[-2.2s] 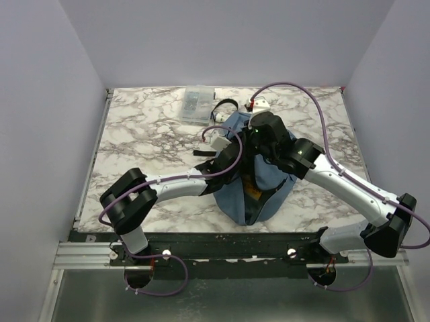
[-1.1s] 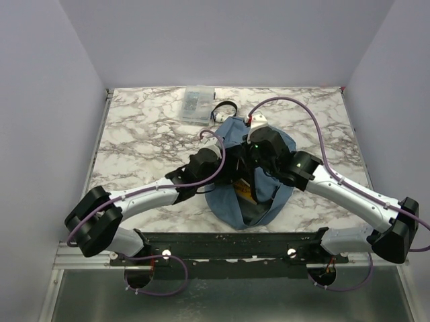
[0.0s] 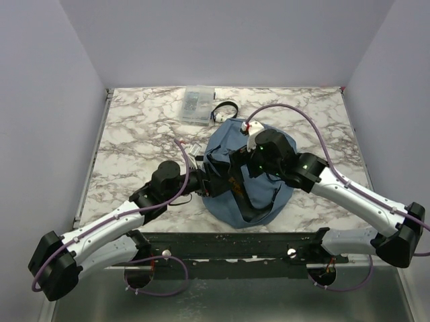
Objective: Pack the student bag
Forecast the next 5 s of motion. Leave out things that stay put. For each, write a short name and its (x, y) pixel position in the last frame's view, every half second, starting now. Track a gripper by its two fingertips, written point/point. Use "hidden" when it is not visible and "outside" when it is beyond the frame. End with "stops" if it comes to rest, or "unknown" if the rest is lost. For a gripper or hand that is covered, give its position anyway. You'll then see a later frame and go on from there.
robot's left gripper: (223, 182)/(234, 185) (220, 183)/(227, 181) (223, 164)/(223, 164) (220, 167)/(220, 167) (220, 167)/(220, 167) (201, 177)/(210, 176) (204, 184)/(217, 184) (180, 186)/(196, 182) (249, 192)/(259, 198) (259, 203)/(264, 211) (251, 208)/(256, 214)
robot's right gripper: (229, 172)/(249, 160) (250, 175)/(273, 170) (270, 170)/(290, 175) (277, 187)/(281, 190) (267, 193)/(271, 195) (255, 200)/(255, 200) (256, 188)/(266, 192) (268, 177)/(283, 186) (266, 188)/(281, 198) (266, 191)/(281, 201) (266, 193)/(281, 202)

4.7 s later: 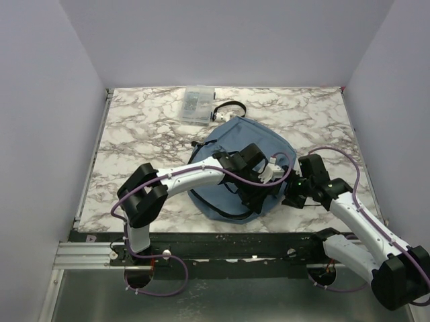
blue backpack: (241, 170) (241, 170) (241, 170) (241, 170) (244, 168) (254, 160) (257, 160) (263, 161) (272, 163) (275, 164) (276, 163)
robot's left gripper: (257, 207)/(260, 213) (248, 203)/(253, 209) (247, 211)/(250, 213) (256, 211)/(256, 211) (251, 215)/(251, 215) (232, 198)/(232, 198) (265, 194)/(265, 194) (258, 199)/(258, 199) (251, 185)/(251, 185) (245, 188)/(254, 189) (248, 191)/(257, 188)
robot's right gripper: (266, 192)/(281, 202) (265, 193)/(281, 203) (265, 194)/(280, 203) (262, 193)/(274, 203) (266, 193)/(266, 193) (281, 172)/(287, 176) (277, 183)/(289, 192) (294, 187)/(294, 187) (312, 171)/(314, 172) (288, 171)/(305, 179) (285, 176)/(301, 184)

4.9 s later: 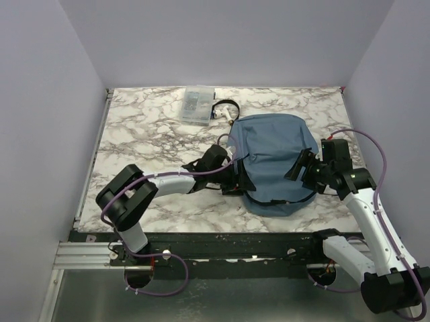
blue backpack: (275, 164) (278, 163) (278, 163) (278, 163) (277, 162) (276, 161) (275, 161) (273, 161) (267, 165) (261, 171) (259, 173)
robot's left gripper: (245, 193)/(256, 189) (261, 175)/(266, 173) (261, 159)/(262, 158) (251, 168)/(257, 164) (241, 179)/(258, 173) (228, 175)/(247, 167) (221, 174)/(243, 168) (236, 173)/(239, 172) (239, 177)/(240, 177) (232, 182)/(233, 182) (234, 185)/(234, 185)
robot's right gripper: (286, 176)/(302, 184) (277, 177)/(293, 184) (262, 181)/(282, 179) (280, 164)/(280, 164) (270, 161)/(270, 161) (267, 162)/(267, 162) (263, 162)/(263, 162) (262, 163)/(262, 163) (255, 173)/(255, 173) (251, 175)/(251, 175) (242, 185)/(243, 185)

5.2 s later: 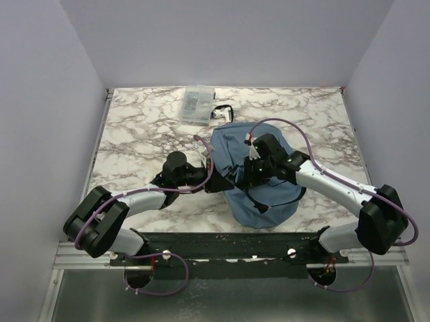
blue backpack: (259, 174) (258, 174) (256, 175) (252, 175) (250, 176) (252, 176) (248, 171) stops
robot's left gripper: (234, 185)/(235, 185) (237, 183)/(237, 183) (233, 183)/(235, 187) (209, 190)/(219, 192) (202, 180)/(213, 181) (248, 184)/(255, 189) (263, 202)/(266, 205) (259, 205)/(264, 210) (255, 191)/(262, 195) (251, 188)/(258, 193) (250, 193)/(256, 198)
robot's right gripper: (242, 186)/(243, 185) (247, 183)/(251, 182) (249, 179)/(267, 177) (269, 189)/(292, 198) (278, 206)/(293, 216) (276, 211)/(276, 211) (271, 197)/(271, 197) (263, 188)/(278, 196) (260, 197)/(277, 208) (262, 211)/(272, 224) (264, 214)/(264, 214)

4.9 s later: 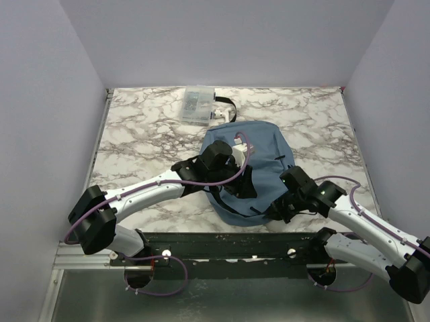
robot's left gripper: (251, 191)/(257, 196) (254, 195)/(258, 198) (258, 189)/(261, 191) (261, 207)/(262, 208) (263, 217)/(263, 218) (263, 217)/(265, 220) (272, 197)/(276, 200) (270, 203)/(274, 207) (270, 206)/(275, 212) (273, 213)/(273, 213) (269, 203)/(269, 203)
robot's right gripper: (264, 215)/(264, 215) (271, 197)/(271, 197) (272, 186)/(272, 186) (274, 192)/(275, 193) (270, 206)/(273, 210) (271, 213)/(271, 213) (272, 215)/(272, 215) (272, 215)/(272, 215) (272, 215)/(272, 215) (274, 216)/(274, 216) (277, 201)/(284, 210)

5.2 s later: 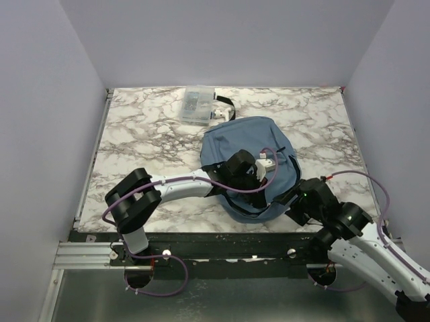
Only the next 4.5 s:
blue backpack: (251, 168) (249, 168) (251, 169) (253, 170) (253, 170) (256, 168) (259, 166) (258, 167) (259, 169) (263, 166)
robot's left gripper: (266, 206)/(266, 206) (263, 210)/(263, 210) (241, 203)/(241, 203) (258, 198)/(258, 198) (265, 221)/(265, 221) (261, 203)/(264, 206) (265, 190)/(268, 192) (268, 215)/(270, 217) (271, 218)/(273, 220) (259, 186)/(262, 188)
robot's right gripper: (275, 198)/(285, 211) (272, 198)/(275, 202) (283, 198)/(283, 198) (280, 189)/(293, 201) (268, 208)/(277, 216) (279, 202)/(279, 202) (286, 185)/(293, 189) (278, 203)/(292, 214) (281, 213)/(281, 213) (288, 186)/(288, 186)

